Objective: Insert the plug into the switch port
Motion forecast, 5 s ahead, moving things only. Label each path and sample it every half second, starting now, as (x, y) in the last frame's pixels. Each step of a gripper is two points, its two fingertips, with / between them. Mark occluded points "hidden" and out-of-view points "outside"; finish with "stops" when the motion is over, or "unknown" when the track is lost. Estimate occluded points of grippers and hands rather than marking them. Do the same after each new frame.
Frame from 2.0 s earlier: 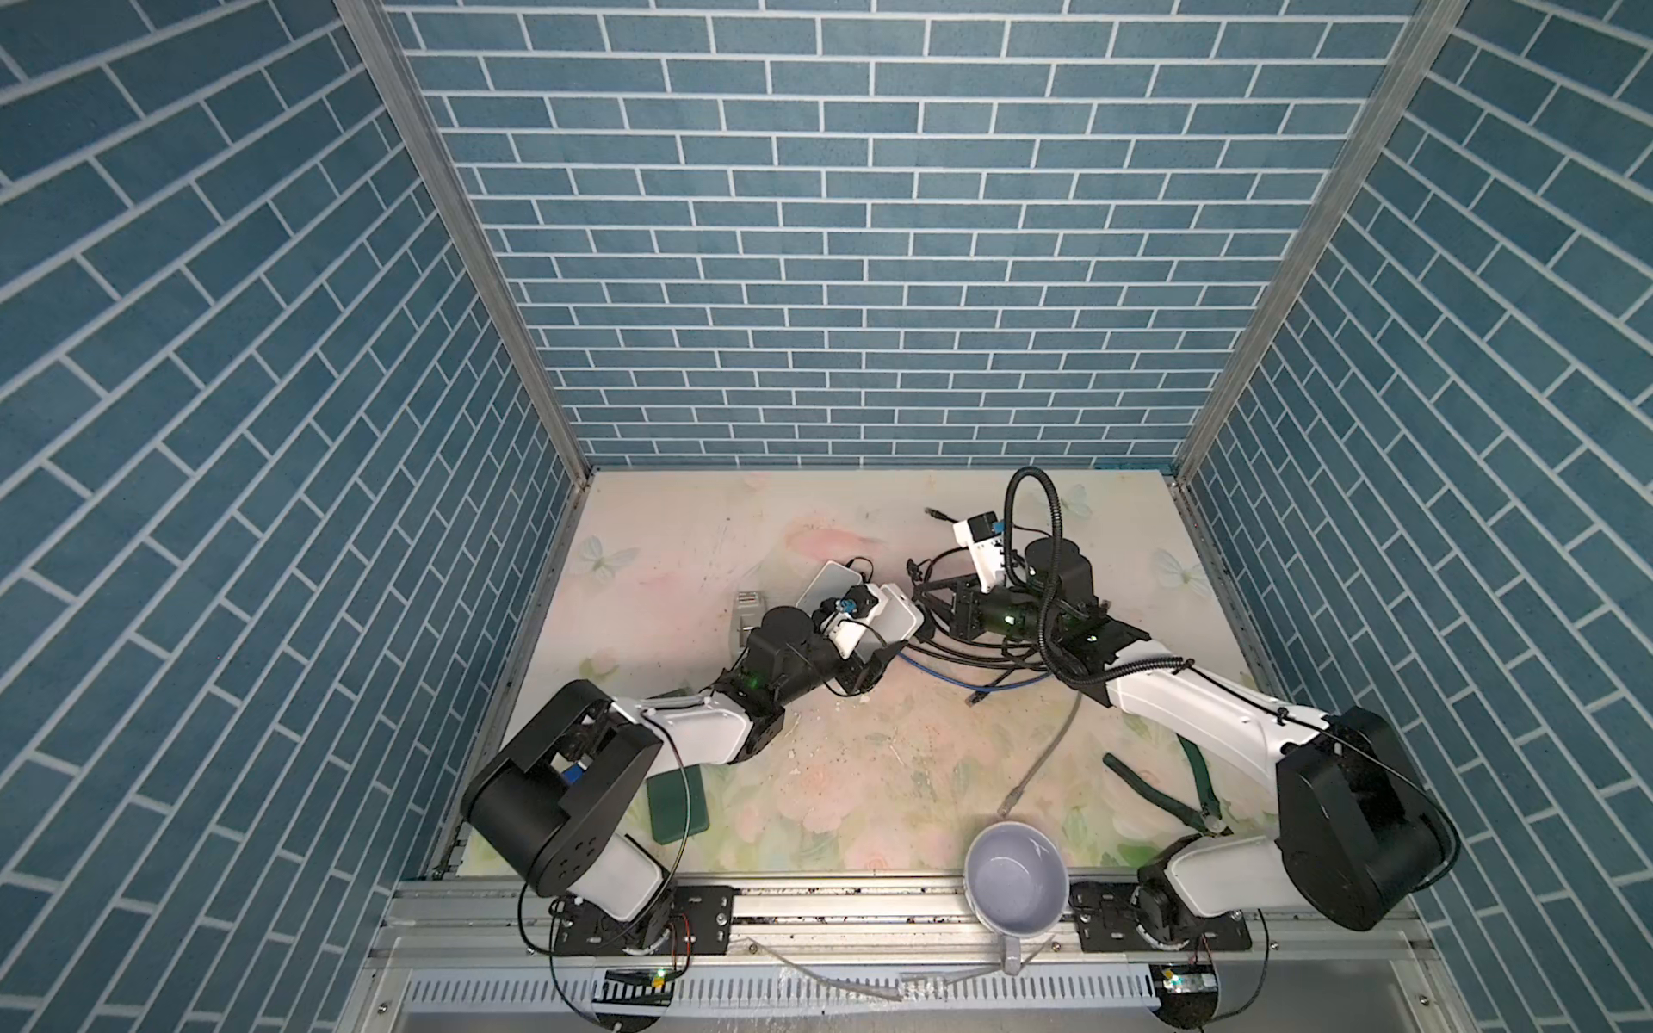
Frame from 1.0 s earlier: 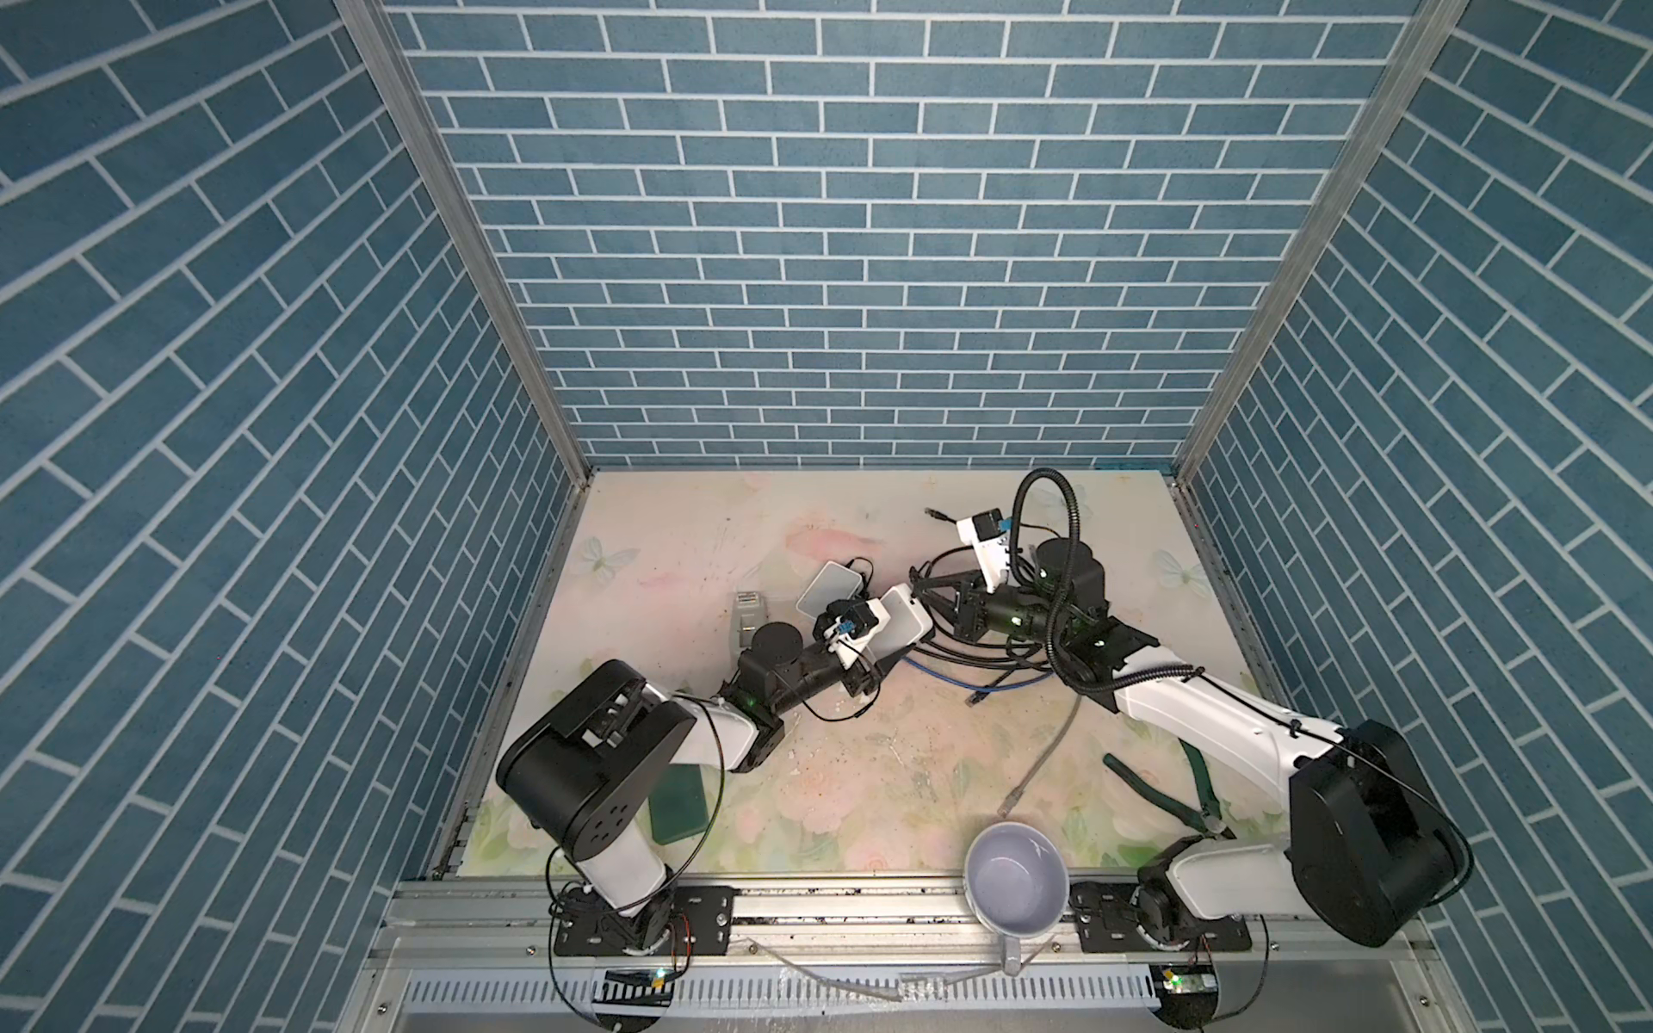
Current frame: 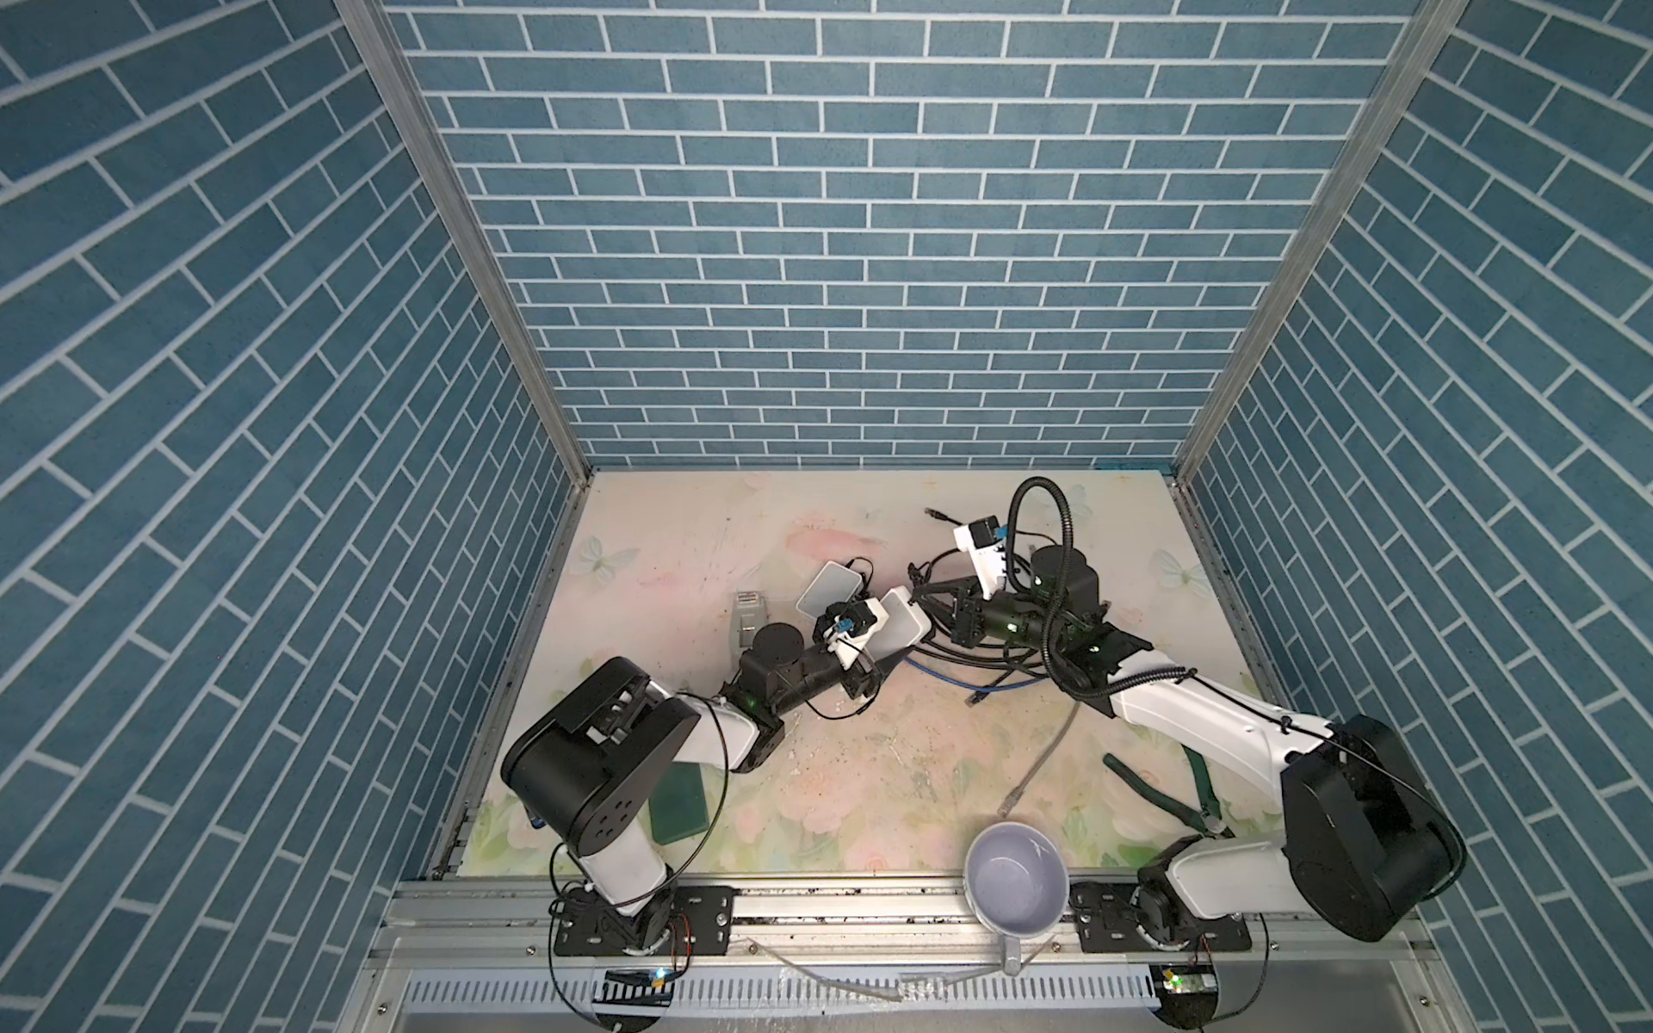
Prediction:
small white network switch: (894, 625) (891, 612) (886, 605) (884, 633) (861, 674) (852, 685) (846, 689) (843, 687) stops
black ethernet cable: (997, 599) (994, 597) (992, 594) (992, 596) (1004, 599) (1013, 599) (1017, 599) (1018, 597) (1009, 594) (1016, 571) (1026, 543)
robot's left gripper: (884, 605)/(912, 645) (881, 595)/(911, 632) (874, 588)/(903, 624) (871, 620)/(902, 656) (843, 675)/(877, 701) (835, 685)/(873, 703) (823, 688)/(876, 711) (822, 672)/(875, 700) (815, 668)/(869, 696) (815, 662)/(869, 688) (814, 650)/(869, 675)
robot's right gripper: (914, 594)/(915, 593) (907, 584)/(909, 583) (899, 580)/(900, 579) (892, 600)/(898, 597) (931, 605)/(945, 600) (998, 606)/(1018, 603) (1027, 614)/(1048, 614) (1034, 620)/(1046, 621) (1028, 617)/(1030, 617) (1028, 591)/(1029, 592) (1049, 556)/(1050, 556)

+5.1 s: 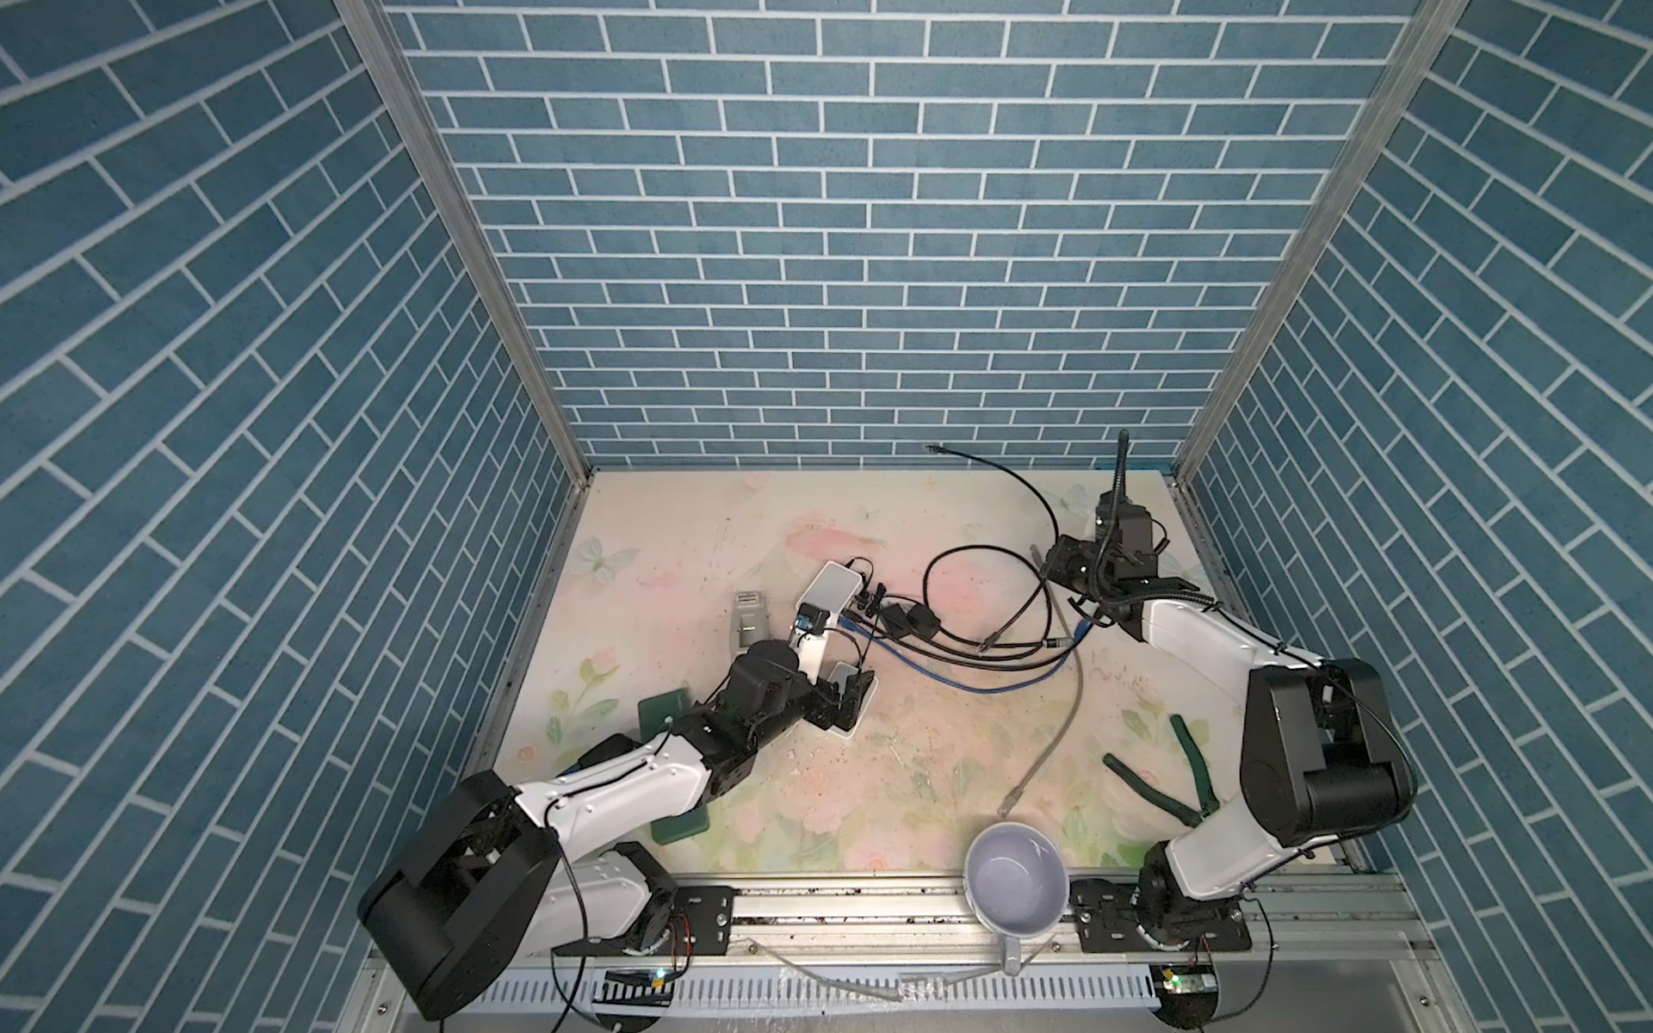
black ethernet cable: (1028, 537) (1028, 553) (1028, 558) (1025, 560) (1023, 566) (1018, 576) (1015, 597) (1012, 606) stops
robot's left gripper: (816, 647)/(871, 674) (906, 629)/(950, 677) (959, 623)/(995, 677) (977, 652)/(996, 686) (980, 662)/(988, 677) (967, 669)/(971, 678) (947, 680)/(951, 689) (942, 678)/(946, 688) stops
robot's right gripper: (1052, 554)/(1054, 555) (1056, 561)/(1058, 562) (1055, 570)/(1057, 571) (1051, 575)/(1053, 576) (1049, 579)/(1050, 580) (1047, 593)/(1049, 594) (1031, 618)/(1040, 619) (988, 637)/(995, 627) (962, 673)/(963, 657) (944, 687)/(943, 673) (939, 689)/(938, 678)

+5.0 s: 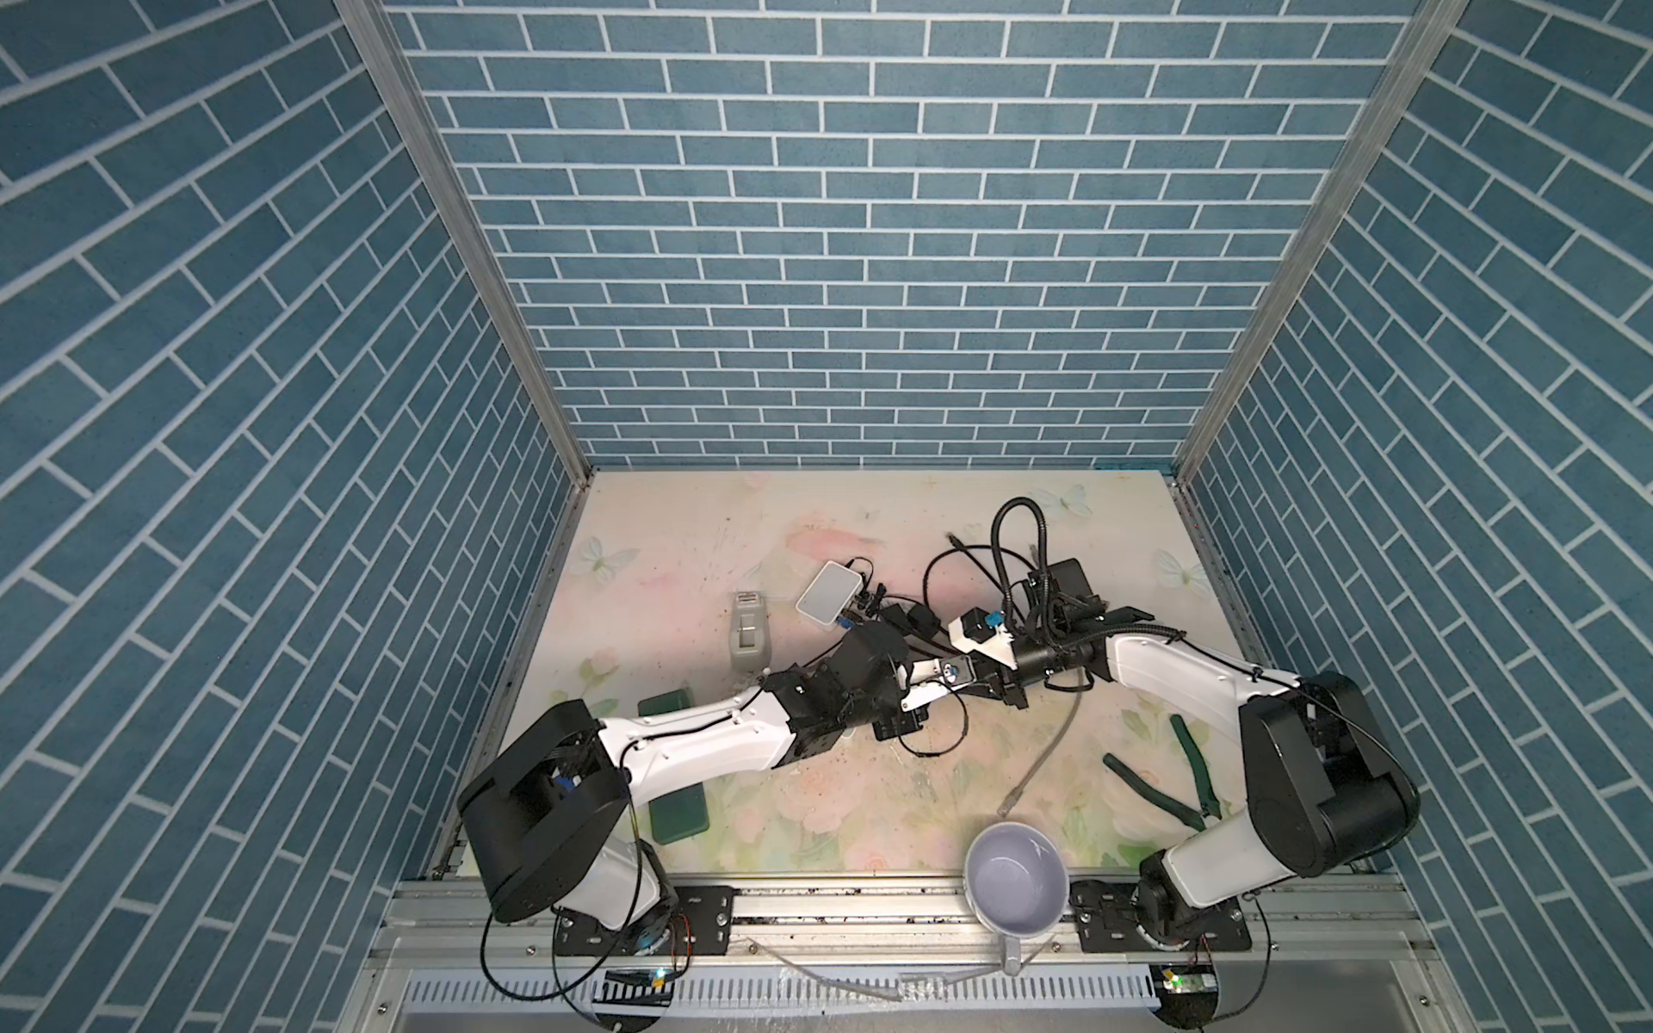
black ethernet cable: (1010, 615) (1016, 633) (1027, 665) (1020, 687) (1015, 687) (1012, 687) (1012, 687) (1013, 685) (1015, 682) (1020, 666) (1023, 669)
robot's left gripper: (931, 679)/(934, 688) (925, 670)/(932, 690) (850, 626)/(898, 675) (801, 672)/(857, 706) (805, 681)/(862, 707) (820, 675)/(872, 687) (833, 674)/(866, 681) (841, 665)/(868, 670) stops
robot's right gripper: (939, 689)/(938, 678) (936, 685)/(936, 682) (927, 683)/(927, 680) (923, 691)/(924, 688) (913, 699)/(914, 695) stops

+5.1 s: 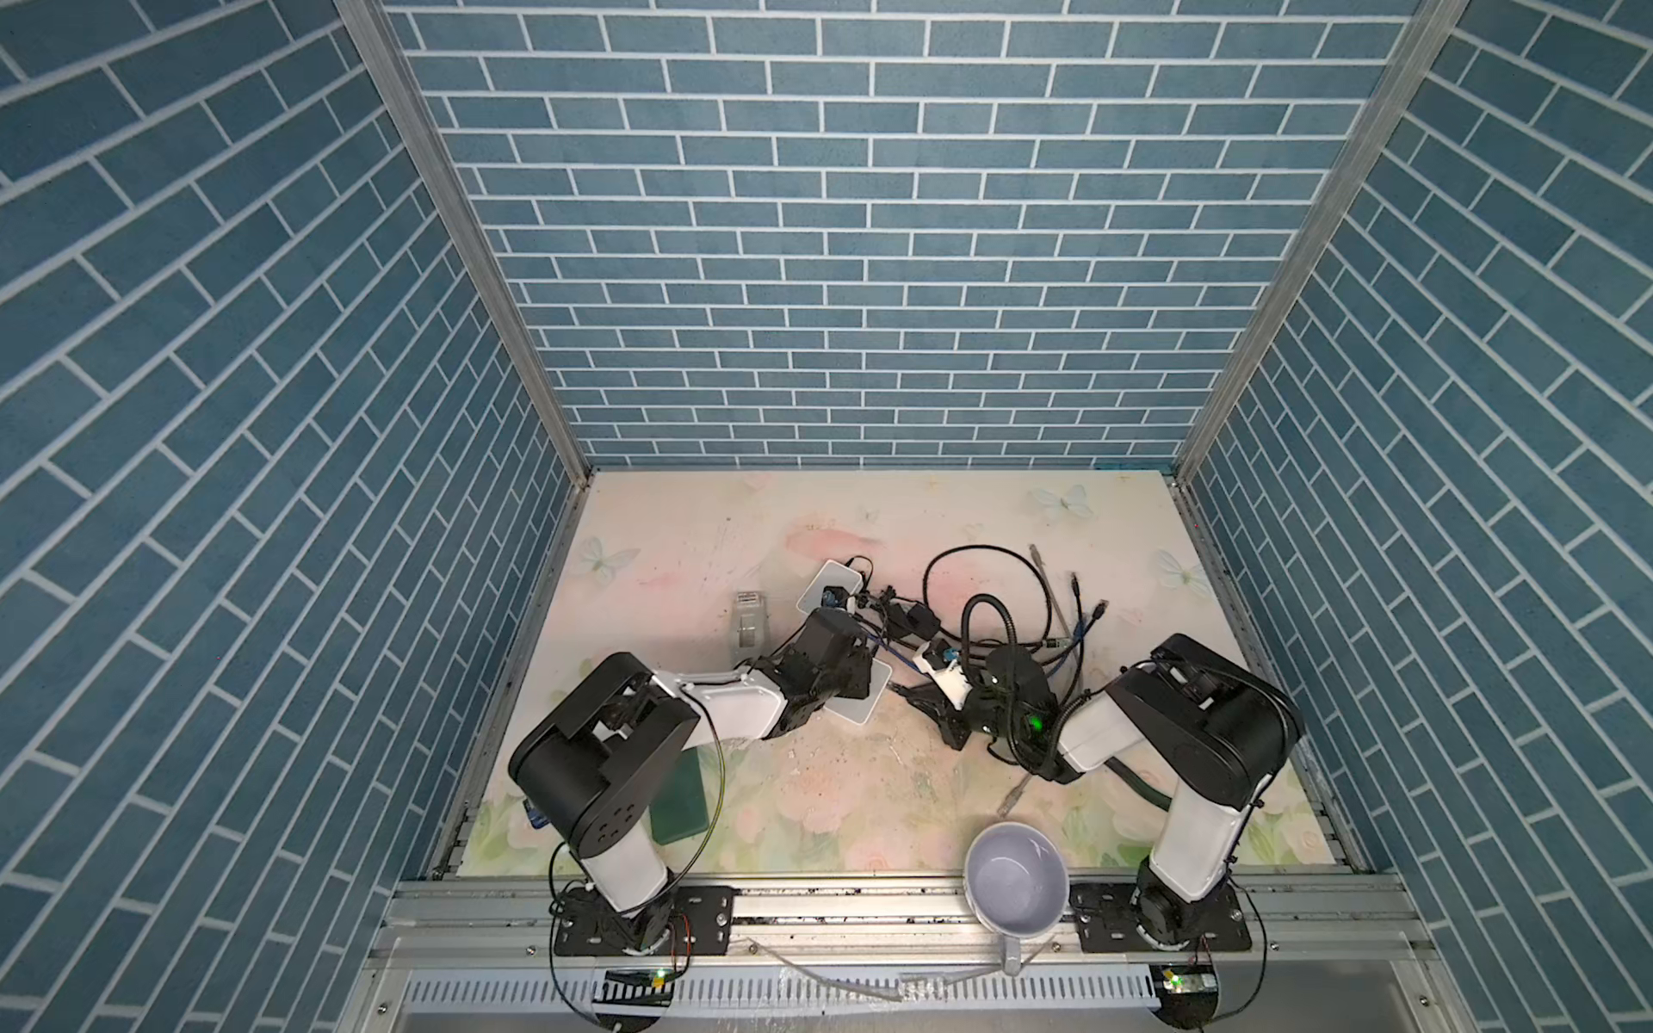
robot's left gripper: (848, 660)/(872, 662) (849, 661)/(874, 664) (850, 661)/(874, 665) (848, 666)/(878, 672) (852, 657)/(893, 686) (885, 665)/(908, 719) (905, 675)/(912, 707) (912, 697)/(913, 706) (917, 708)/(917, 717) (915, 718)/(915, 728) (911, 699)/(912, 708)
robot's right gripper: (908, 698)/(910, 695) (911, 696)/(912, 693) (912, 696)/(913, 693) (912, 700)/(914, 697) (928, 681)/(929, 679) (930, 691)/(931, 688) (931, 703)/(931, 700) (930, 705)/(931, 702) (936, 723)/(939, 701) stops

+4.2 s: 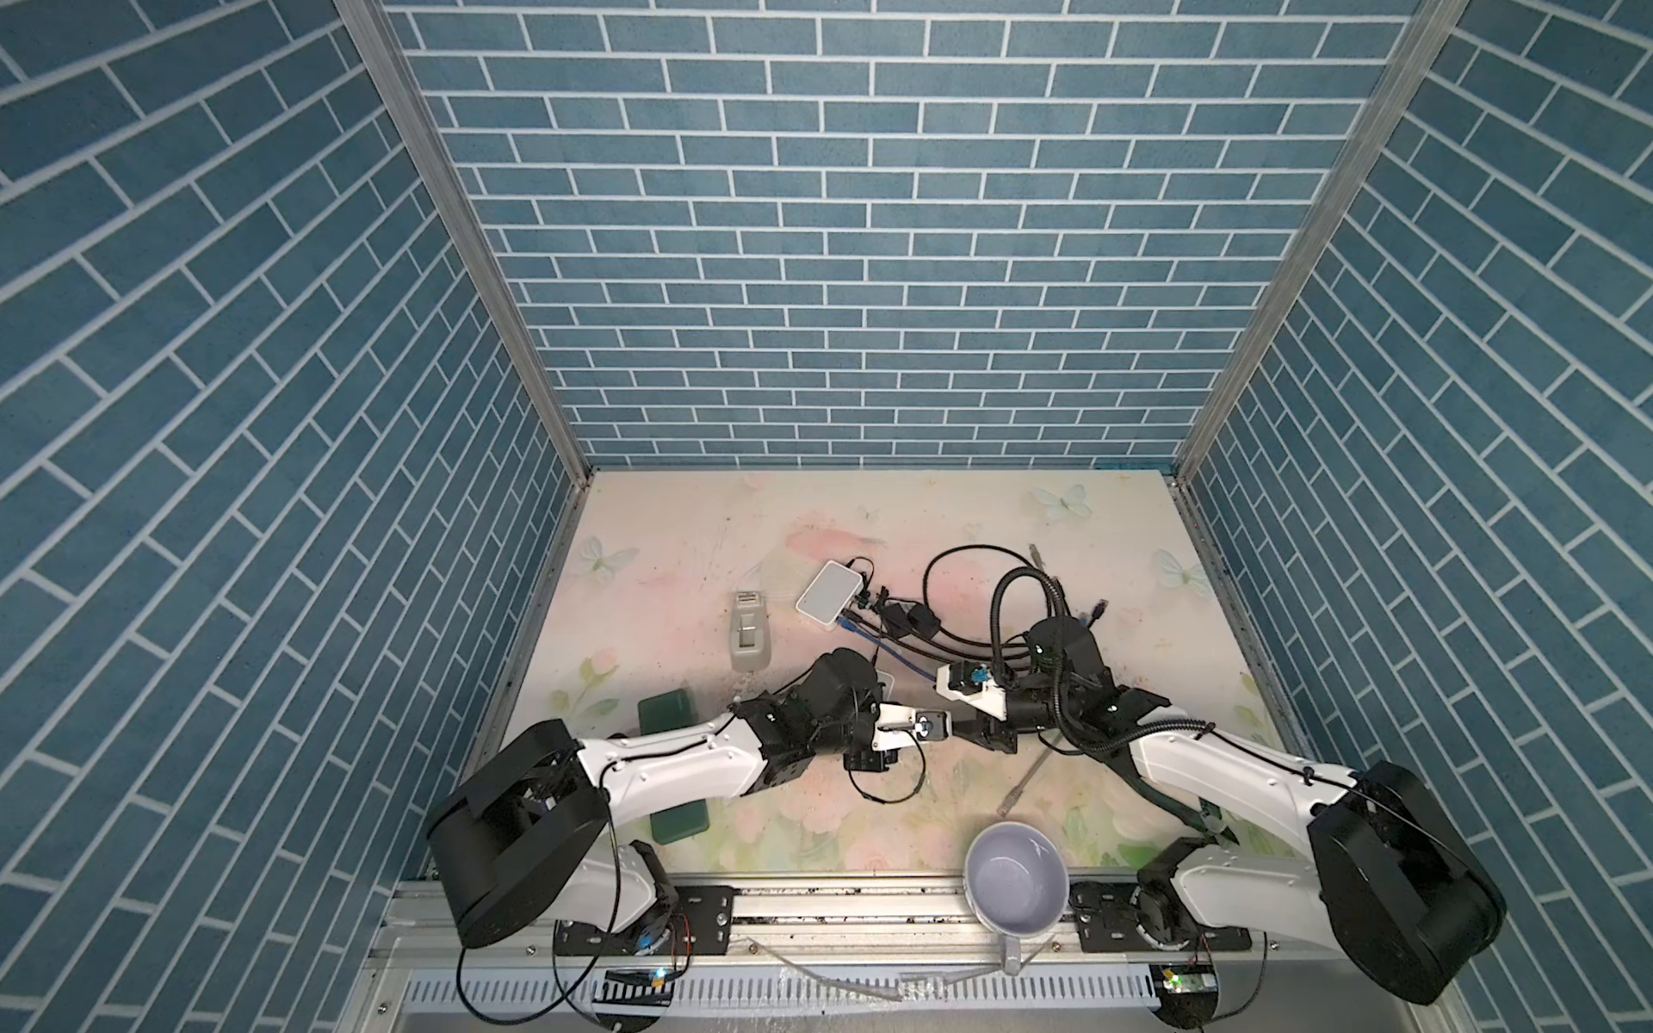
robot's left gripper: (915, 719)/(915, 728) (910, 716)/(911, 725) (915, 696)/(916, 705) (915, 702)/(915, 711) (914, 702)/(915, 711) (882, 696)/(892, 727) (846, 692)/(869, 715) (853, 683)/(878, 704) (857, 678)/(882, 698) (849, 662)/(876, 681) (840, 672)/(867, 691)

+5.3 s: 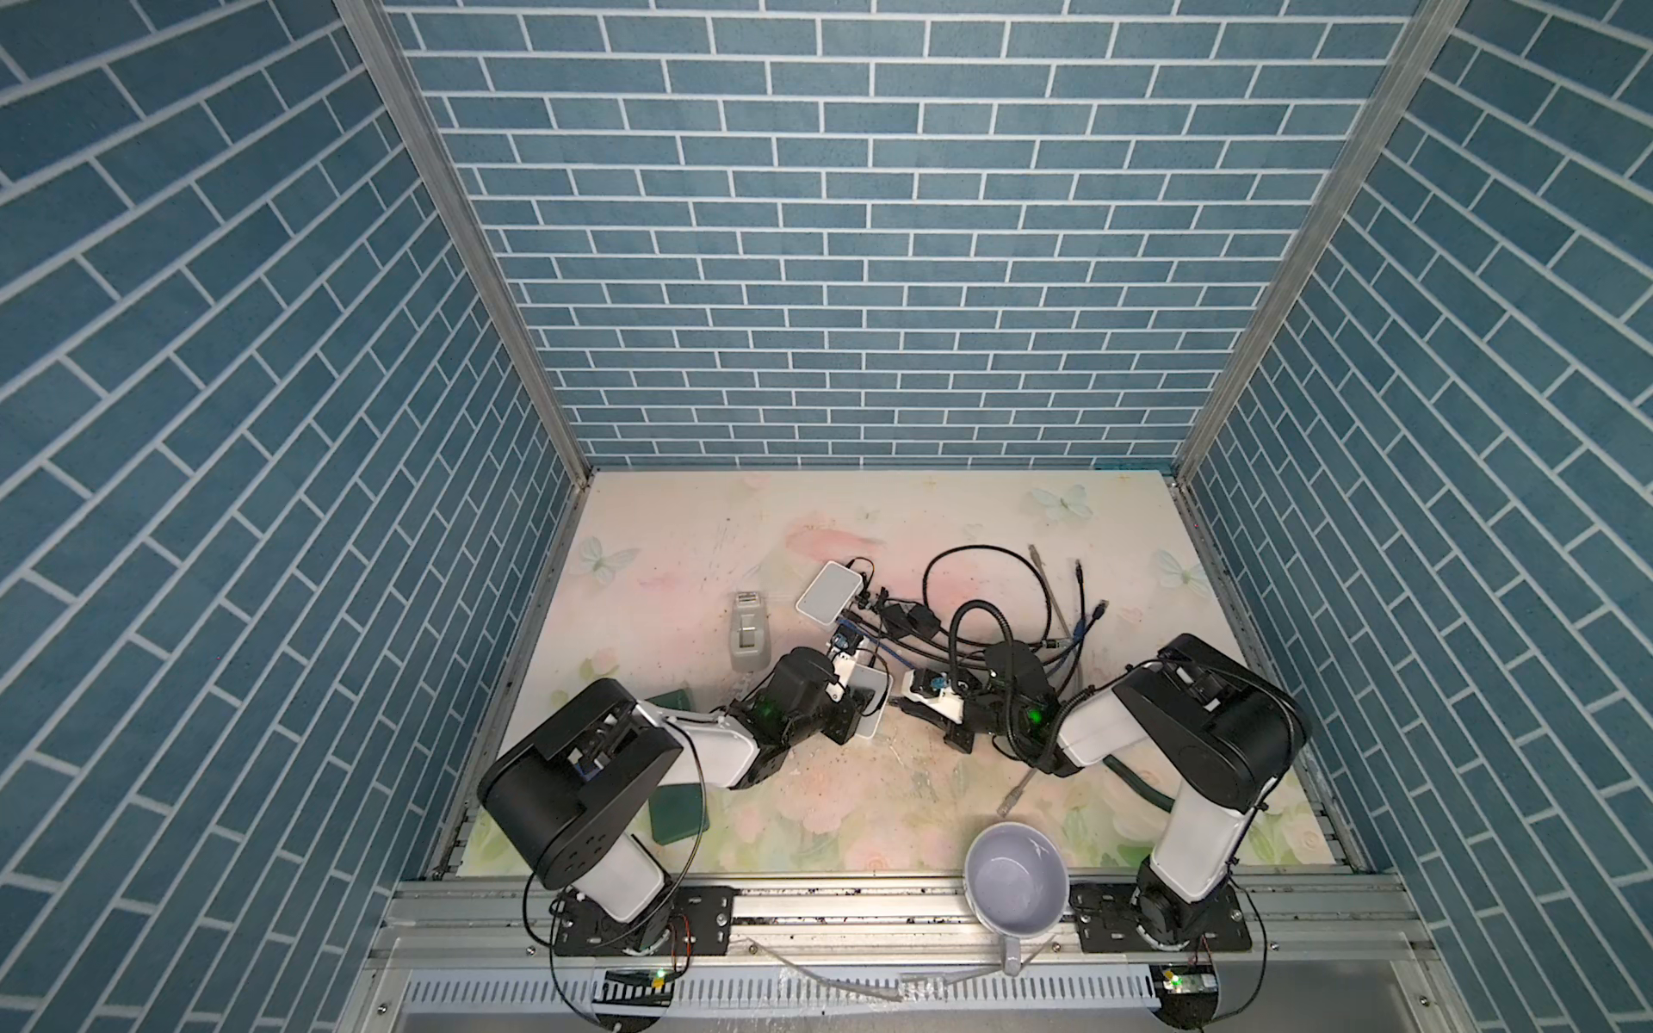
small white network switch: (860, 702) (857, 690) (855, 677) (852, 664) stops
robot's left gripper: (845, 678)/(872, 696) (847, 674)/(869, 687) (847, 665)/(867, 675) (843, 655)/(862, 663) (872, 667)/(886, 674) (870, 670)/(887, 679) (832, 639)/(878, 681) (819, 654)/(864, 690) (804, 651)/(852, 684) (801, 669)/(843, 711) (810, 670)/(840, 701)
robot's right gripper: (904, 709)/(905, 703) (898, 706)/(900, 700) (890, 701)/(892, 696) (881, 694)/(883, 688) (868, 692)/(870, 687) (872, 698)/(874, 692) (887, 702)/(889, 697) (897, 689)/(899, 683) stops

